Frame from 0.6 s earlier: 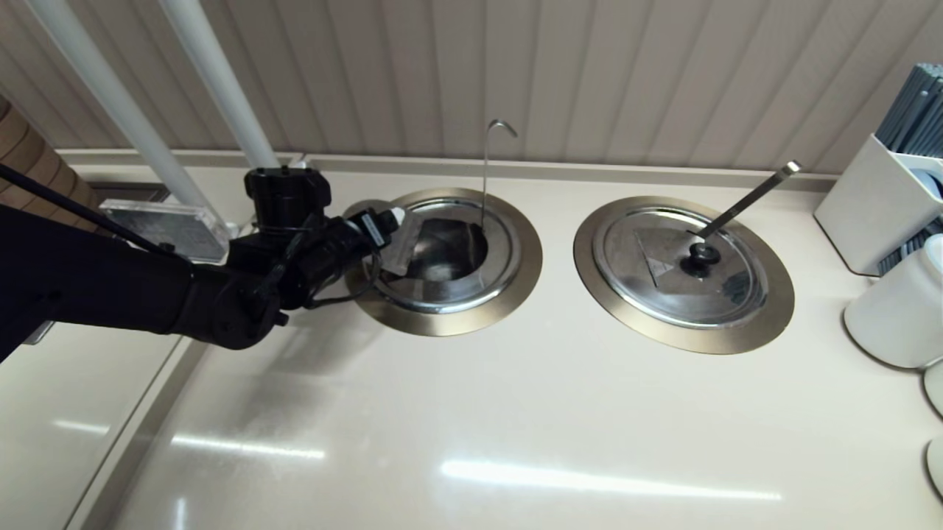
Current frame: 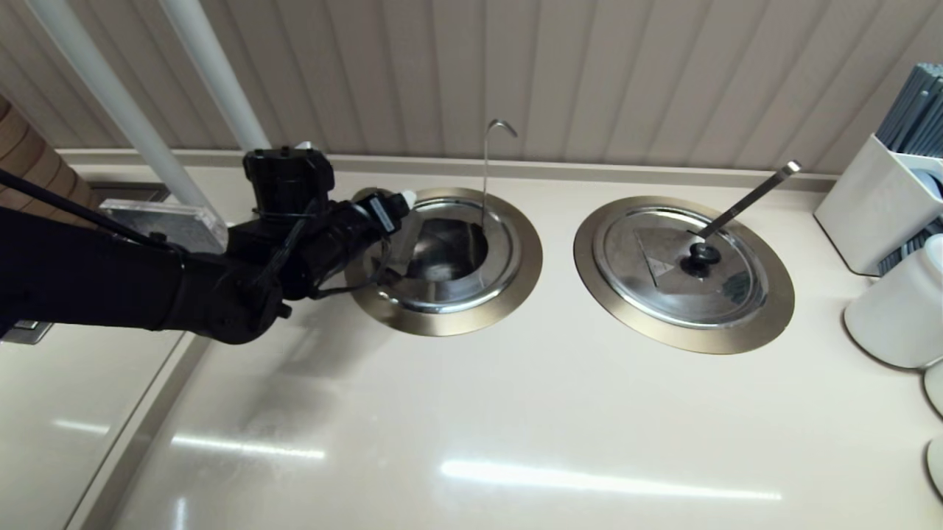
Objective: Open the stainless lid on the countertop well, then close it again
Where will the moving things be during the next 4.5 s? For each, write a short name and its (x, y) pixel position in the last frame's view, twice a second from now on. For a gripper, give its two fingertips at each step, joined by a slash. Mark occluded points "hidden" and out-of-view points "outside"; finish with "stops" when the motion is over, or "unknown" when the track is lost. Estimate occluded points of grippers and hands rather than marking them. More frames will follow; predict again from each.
stainless hinged lid with black knob: (404, 246) (420, 250) (437, 254) stops
steel ladle with hooked handle: (485, 188) (490, 185) (495, 182) (503, 186) stops
robot's left gripper: (358, 222)/(415, 193) (392, 211)/(455, 180) (425, 216)/(492, 187) (424, 215)/(491, 185) (407, 211)/(479, 184) (326, 239)/(380, 230) outside outside outside outside

